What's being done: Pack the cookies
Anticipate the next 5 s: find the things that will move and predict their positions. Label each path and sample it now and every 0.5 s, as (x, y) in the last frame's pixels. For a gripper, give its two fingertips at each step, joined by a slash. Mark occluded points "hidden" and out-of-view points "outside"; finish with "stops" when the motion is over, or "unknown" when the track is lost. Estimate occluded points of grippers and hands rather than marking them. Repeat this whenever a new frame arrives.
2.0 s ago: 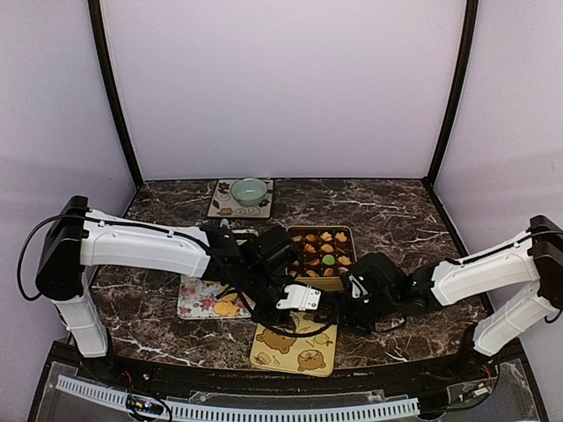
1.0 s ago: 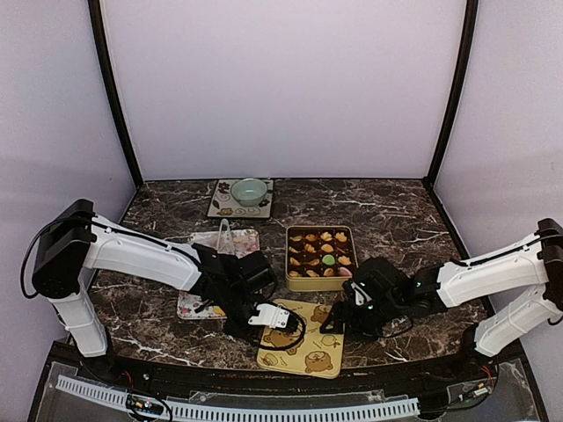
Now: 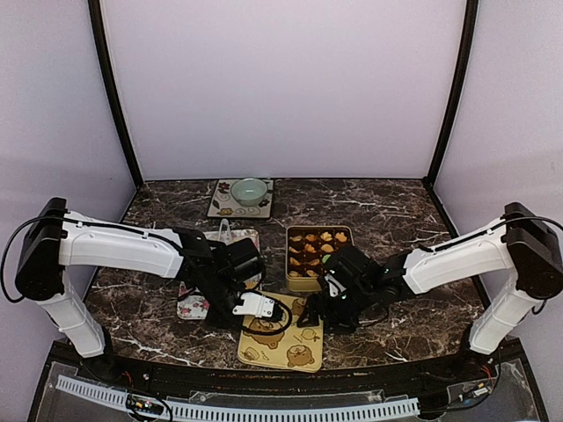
yellow bear-print tin lid: (282, 331) (276, 329) (269, 328) (269, 326) (274, 323) (285, 303) (295, 277) (302, 261) (304, 255) (326, 241) (325, 239)
robot's left gripper: (242, 319)/(240, 329) (236, 297)/(227, 334) (240, 305)/(220, 337) (245, 314)/(234, 329) (248, 320)/(245, 324) (260, 298)/(258, 301) (268, 263)/(268, 265) (269, 254)/(268, 257) (270, 250)/(269, 256) (269, 230)/(260, 259) (252, 201)/(251, 241)
robot's right gripper: (298, 325)/(321, 331) (287, 321)/(310, 327) (283, 318)/(305, 325) (285, 317)/(306, 324) (290, 317)/(311, 325) (306, 283)/(327, 294) (325, 277)/(340, 291) (329, 260)/(329, 270) (336, 253)/(335, 256) (352, 238)/(351, 241) (348, 234)/(348, 237)

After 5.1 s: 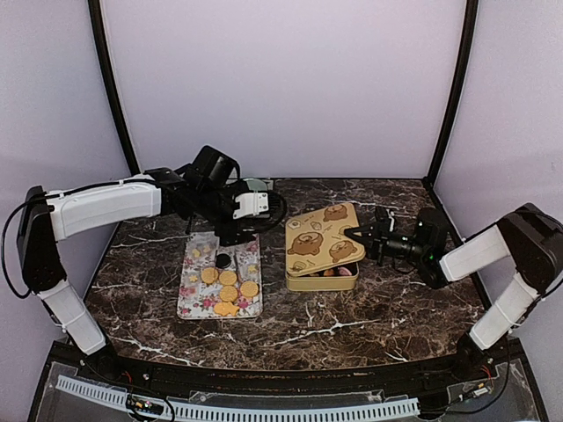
yellow bear-print tin lid: (324, 239) (322, 243) (322, 246) stops
robot's left gripper: (252, 202)/(254, 240) (273, 234)/(283, 255) (279, 249)/(291, 264) (280, 248)/(291, 263) (280, 247)/(291, 262) (280, 248)/(292, 262) (277, 247)/(292, 264) (278, 244)/(292, 260) (284, 249)/(298, 263) (289, 247)/(303, 261) (291, 239)/(307, 257)
robot's right gripper: (345, 233)/(345, 237) (342, 234)/(341, 239) (340, 237)/(339, 246) (337, 233)/(342, 249) (350, 248)/(365, 259) (353, 262)/(365, 266) (347, 251)/(357, 255) (344, 249)/(354, 252) (351, 239)/(366, 247) (349, 254)/(358, 260) (347, 253)/(356, 259)

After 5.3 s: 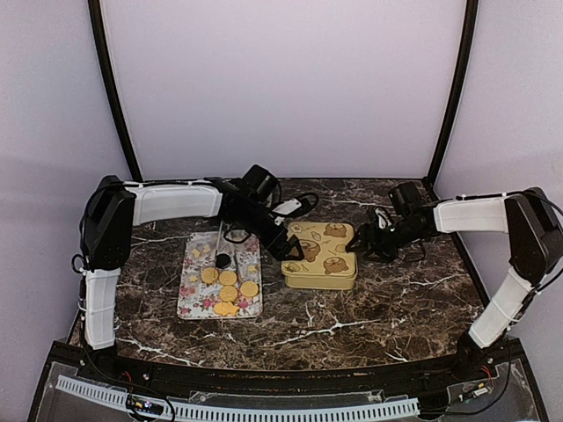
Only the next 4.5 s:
robot's left gripper: (285, 239)/(301, 257) (265, 233)/(280, 250) (268, 239)/(283, 256) (267, 233)/(283, 252) (234, 213)/(253, 233) (187, 195)/(210, 211) (135, 218)/(161, 222) (137, 230)/(162, 233) (132, 225)/(160, 230) (133, 224)/(160, 229)
robot's right gripper: (347, 248)/(363, 257) (367, 234)/(381, 239) (368, 246)/(380, 250) (366, 242)/(378, 245) (345, 238)/(353, 240) (346, 235)/(359, 239) (397, 194)/(430, 199) (433, 218)/(465, 224) stops

